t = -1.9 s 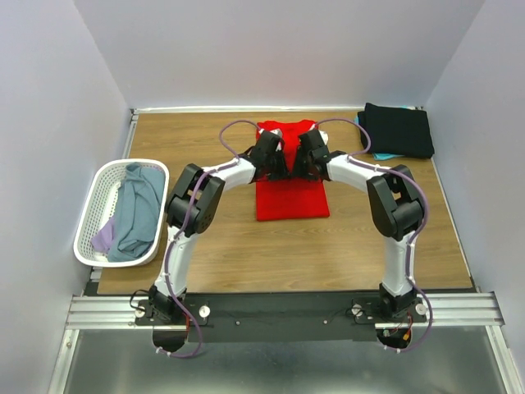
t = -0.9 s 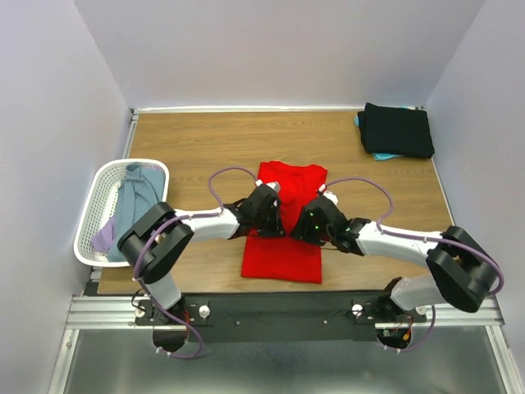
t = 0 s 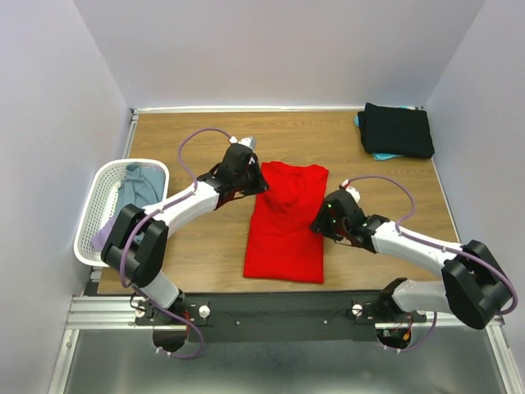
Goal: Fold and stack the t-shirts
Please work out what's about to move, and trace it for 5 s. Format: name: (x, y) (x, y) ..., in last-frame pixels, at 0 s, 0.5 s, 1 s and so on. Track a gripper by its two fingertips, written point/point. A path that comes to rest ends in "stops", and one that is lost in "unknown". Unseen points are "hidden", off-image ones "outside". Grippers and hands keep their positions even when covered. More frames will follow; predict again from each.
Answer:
robot's left gripper: (269, 186)/(269, 186) (270, 191)/(271, 191) (257, 198)/(258, 197) (249, 196)/(250, 196) (253, 191)/(255, 191) (265, 177)/(269, 177) (263, 182)/(267, 181) (264, 179)/(268, 179) (267, 180)/(267, 180) stops
robot's right gripper: (310, 226)/(321, 230) (288, 195)/(301, 198) (278, 193)/(291, 196) (252, 199)/(264, 200) (258, 190)/(271, 191) (276, 192)/(283, 193) (275, 199)/(284, 200) (279, 202)/(285, 203) (279, 201)/(285, 201) (278, 199)/(283, 199) (277, 198)/(281, 198)

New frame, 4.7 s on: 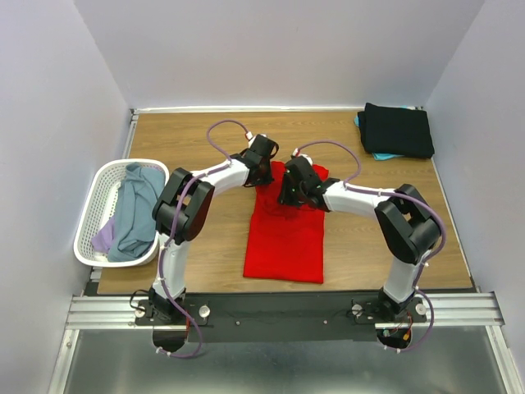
robot's left gripper: (268, 182)/(268, 182) (268, 181)/(268, 181) (268, 178)/(268, 178) (266, 180)/(269, 180) (268, 181)/(271, 181) (267, 183)/(268, 183) (267, 183)/(267, 183) (268, 178)/(268, 178) (275, 163)/(275, 163) (285, 161)/(285, 161) (298, 162)/(298, 162)
robot's right gripper: (278, 200)/(283, 200) (276, 198)/(280, 199) (278, 199)/(278, 199) (284, 201)/(284, 201) (289, 210)/(289, 210) (286, 206)/(286, 206) (284, 204)/(284, 204) (287, 204)/(287, 204) (296, 203)/(296, 203) (304, 204)/(304, 204) (310, 209)/(311, 209)

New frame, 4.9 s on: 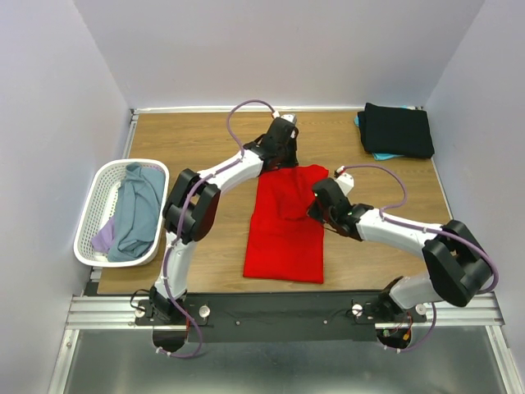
red t-shirt: (286, 223) (286, 223) (286, 223) (289, 220) (291, 218) stops
robot's left gripper: (295, 161)/(295, 161) (295, 157)/(300, 157) (279, 168)/(279, 168) (276, 179)/(276, 179) (277, 150)/(277, 150) (278, 192)/(278, 192) (278, 213)/(278, 213) (270, 212)/(270, 212) (267, 203)/(267, 203) (264, 214)/(264, 214) (263, 211)/(263, 211)
robot's right gripper: (309, 208)/(309, 208) (311, 203)/(318, 206) (295, 203)/(301, 204) (297, 203)/(303, 205) (298, 198)/(304, 199) (291, 212)/(297, 213) (306, 222)/(311, 224) (317, 220)/(321, 222) (318, 215)/(321, 217) (321, 216)/(324, 218) (324, 216)/(329, 218)

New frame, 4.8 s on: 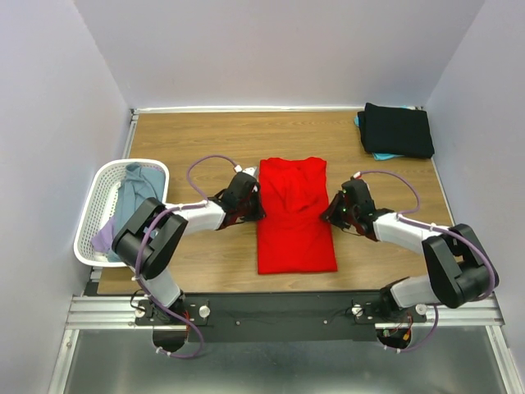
red t-shirt: (294, 216) (294, 216) (294, 216) (294, 216) (294, 216) (294, 217) (294, 217) (295, 221) (296, 216) (296, 195) (296, 187)
robot's left gripper: (265, 214)/(265, 214) (260, 198)/(260, 198) (251, 247)/(254, 247) (255, 266)/(259, 266) (258, 269)/(263, 269) (259, 269)/(266, 270) (263, 270)/(263, 270) (262, 272)/(262, 272) (262, 250)/(262, 250) (270, 202)/(270, 202) (283, 180)/(283, 180)
robot's right gripper: (322, 216)/(325, 218) (327, 212)/(334, 215) (335, 256)/(342, 259) (331, 270)/(339, 275) (331, 268)/(339, 273) (330, 263)/(338, 267) (331, 265)/(331, 265) (322, 276)/(322, 276) (318, 255)/(318, 255) (322, 215)/(322, 215) (319, 206)/(319, 206)

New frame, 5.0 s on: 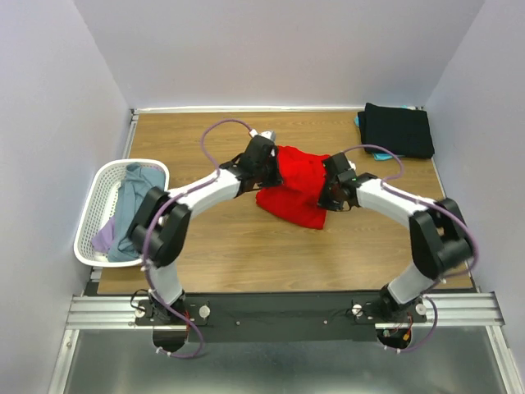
red t-shirt: (296, 187) (292, 205) (287, 225) (282, 233) (281, 223) (281, 219) (287, 224) (291, 231) (292, 236) (287, 226) (279, 215)
robot's left gripper: (283, 180)/(283, 180) (281, 197)/(281, 197) (272, 250)/(272, 250) (264, 244)/(264, 244) (261, 230)/(261, 230) (260, 227)/(260, 227) (275, 242)/(275, 242) (294, 282)/(294, 282) (289, 291)/(289, 291) (272, 247)/(272, 247) (249, 211)/(249, 211)
robot's right gripper: (319, 206)/(319, 206) (310, 199)/(310, 199) (306, 254)/(306, 254) (319, 240)/(319, 240) (323, 216)/(323, 216) (316, 207)/(316, 207) (325, 216)/(325, 216) (340, 233)/(340, 233) (343, 243)/(343, 243) (323, 220)/(323, 220) (292, 177)/(292, 177)

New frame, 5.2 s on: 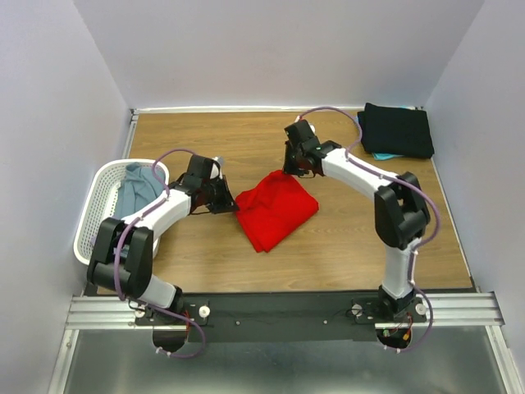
robot's left gripper: (239, 208)/(239, 208) (223, 180)/(226, 178) (253, 196)/(253, 196) (251, 192)/(251, 192) (251, 194)/(251, 194) (249, 180)/(249, 180) (242, 192)/(242, 192) (236, 188)/(236, 188) (244, 174)/(244, 174) (283, 200)/(283, 200) (284, 227)/(284, 227)
robot's right gripper: (283, 172)/(287, 172) (290, 161)/(302, 163) (278, 184)/(285, 184) (280, 183)/(288, 183) (293, 208)/(302, 210) (285, 185)/(292, 186) (273, 185)/(278, 187) (286, 183)/(290, 185) (299, 174)/(311, 181) (306, 195)/(319, 202) (295, 208)/(310, 214)

